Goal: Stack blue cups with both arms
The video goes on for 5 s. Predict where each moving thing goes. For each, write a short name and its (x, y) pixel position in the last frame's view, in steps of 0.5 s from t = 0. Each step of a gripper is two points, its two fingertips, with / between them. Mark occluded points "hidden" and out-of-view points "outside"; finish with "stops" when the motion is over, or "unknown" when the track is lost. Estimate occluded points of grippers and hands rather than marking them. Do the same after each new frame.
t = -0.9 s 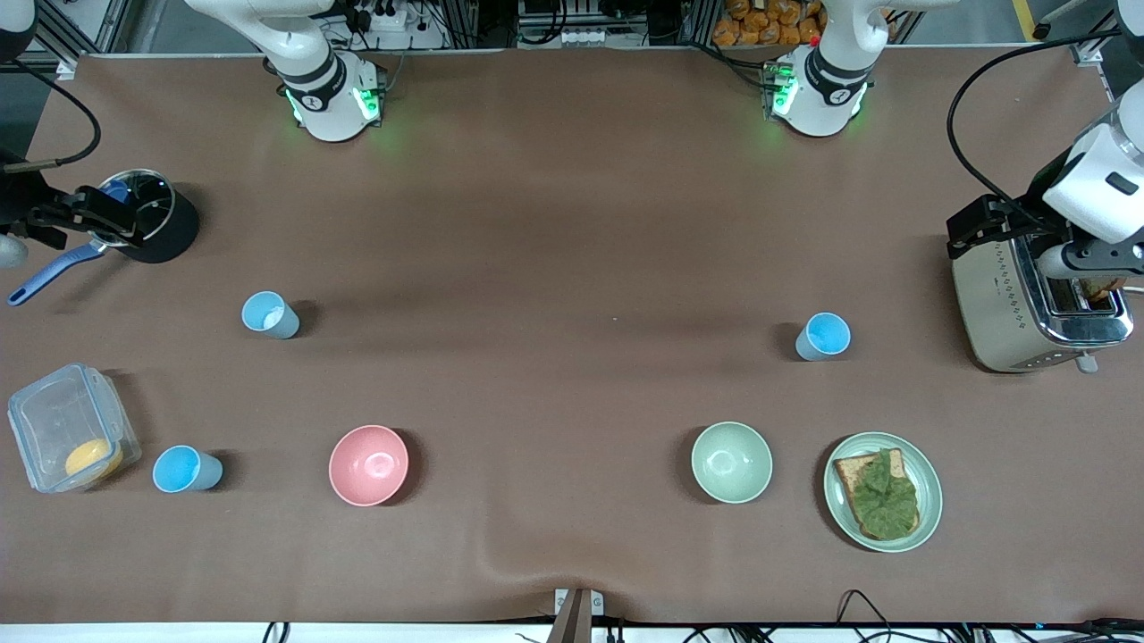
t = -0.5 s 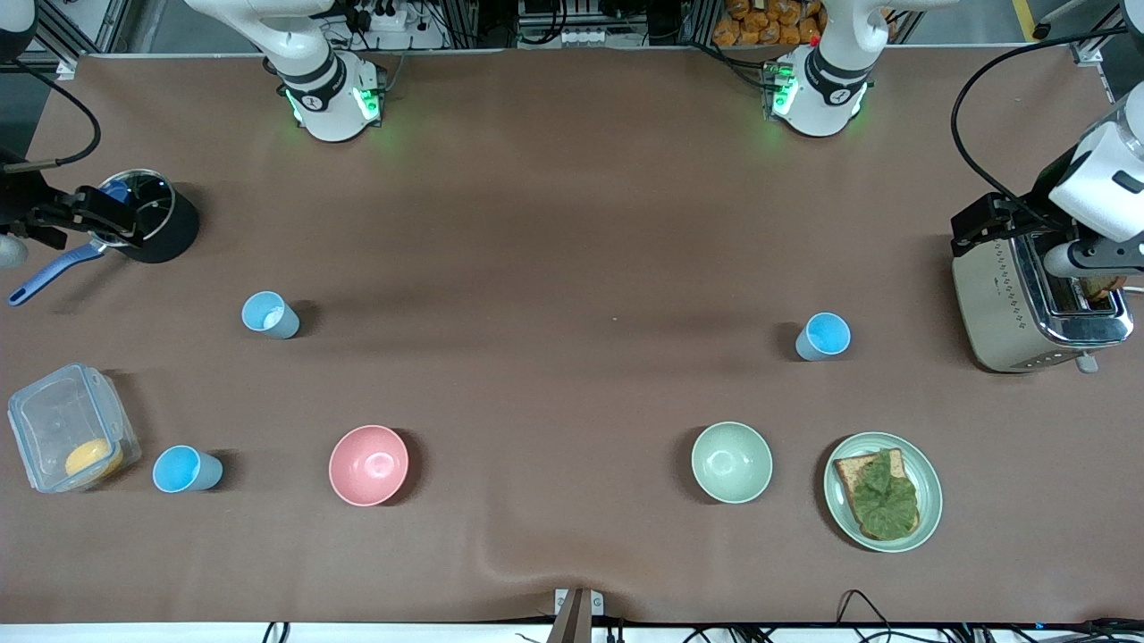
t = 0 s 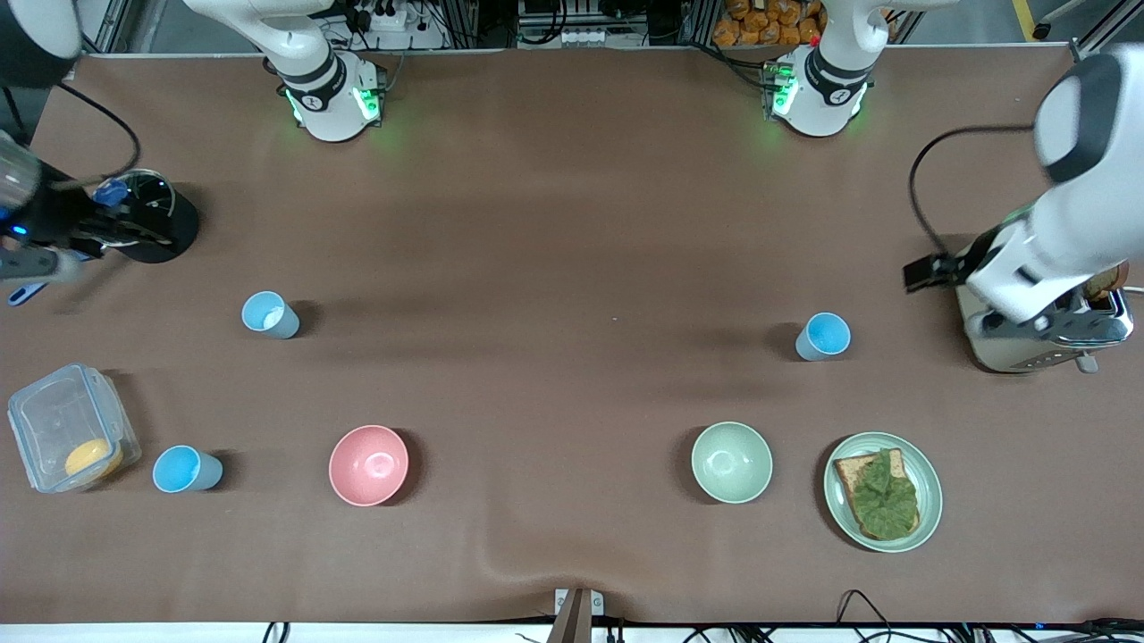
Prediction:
pale blue cup: (270, 314) (270, 315) (272, 318) (274, 320) (278, 320) (285, 319) (327, 316) (441, 309) (502, 310) (517, 308) (517, 307)
bright blue cup: (822, 336) (822, 336) (822, 336) (822, 336) (822, 336) (823, 337) (825, 347) (829, 350) (841, 350) (827, 347) (725, 322)
robot's left gripper: (910, 288)/(977, 287) (861, 321)/(917, 320) (836, 333)/(887, 331) (824, 340)/(873, 339) (821, 340)/(859, 339) (832, 342)/(841, 342) (840, 351)/(842, 351) (843, 354)/(844, 354) (859, 355)/(861, 355) (853, 351)/(855, 351) (751, 331)/(753, 331)
robot's right gripper: (107, 253)/(176, 248) (211, 303)/(269, 295) (242, 311)/(293, 304) (257, 312)/(304, 307) (271, 313)/(306, 308) (287, 309)/(288, 308) (334, 303)/(335, 303) (459, 294)/(460, 294) (528, 305)/(529, 305) (513, 304)/(543, 310) (388, 309)/(441, 322)

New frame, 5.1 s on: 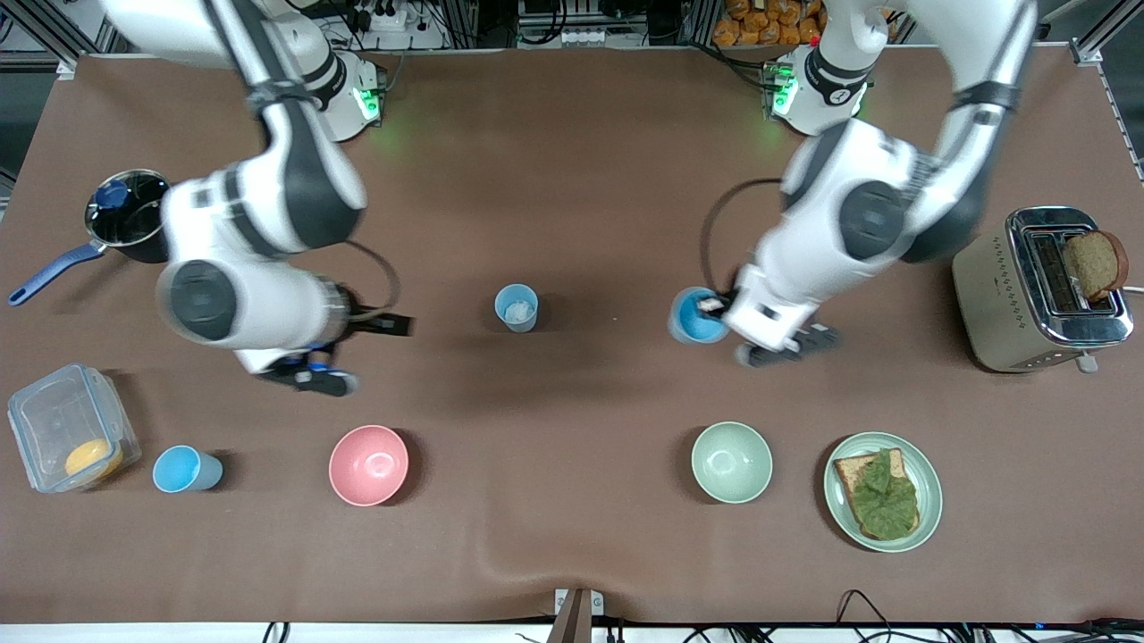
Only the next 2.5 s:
bright blue cup: (699, 316) (545, 283) (519, 289) (513, 297) stops
robot's left gripper: (719, 317)/(721, 317) (562, 275)/(564, 274) (526, 280)/(528, 280) (526, 287)/(527, 286) (524, 311)/(556, 302) (670, 308)/(732, 283)
robot's right gripper: (351, 311)/(406, 323) (220, 319)/(278, 325) (141, 293)/(205, 292) (75, 240)/(145, 239) stops

